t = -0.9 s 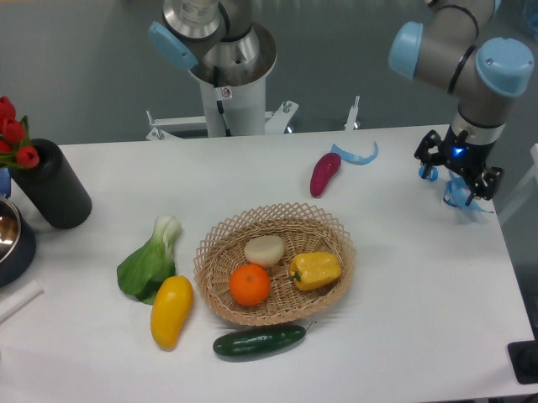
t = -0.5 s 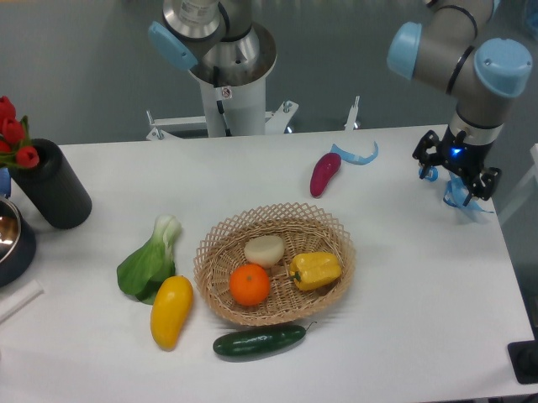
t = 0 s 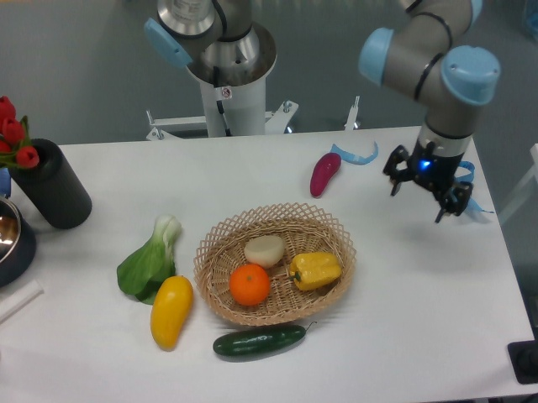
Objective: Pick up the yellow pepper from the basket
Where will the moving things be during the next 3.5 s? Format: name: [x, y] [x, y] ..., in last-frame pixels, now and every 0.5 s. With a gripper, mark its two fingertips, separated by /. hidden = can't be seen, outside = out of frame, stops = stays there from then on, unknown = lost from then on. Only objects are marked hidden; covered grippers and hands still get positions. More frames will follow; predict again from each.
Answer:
yellow bell pepper: [315, 270] [315, 270] [315, 270] [315, 270] [315, 271] [313, 272] [325, 257] [339, 239]
gripper: [437, 217]/[397, 193] [389, 253]/[350, 226] [359, 274]/[326, 242] [337, 283]/[307, 249] [327, 285]/[300, 251] [324, 285]/[306, 262] [321, 268]/[315, 261] [350, 236]/[343, 230]

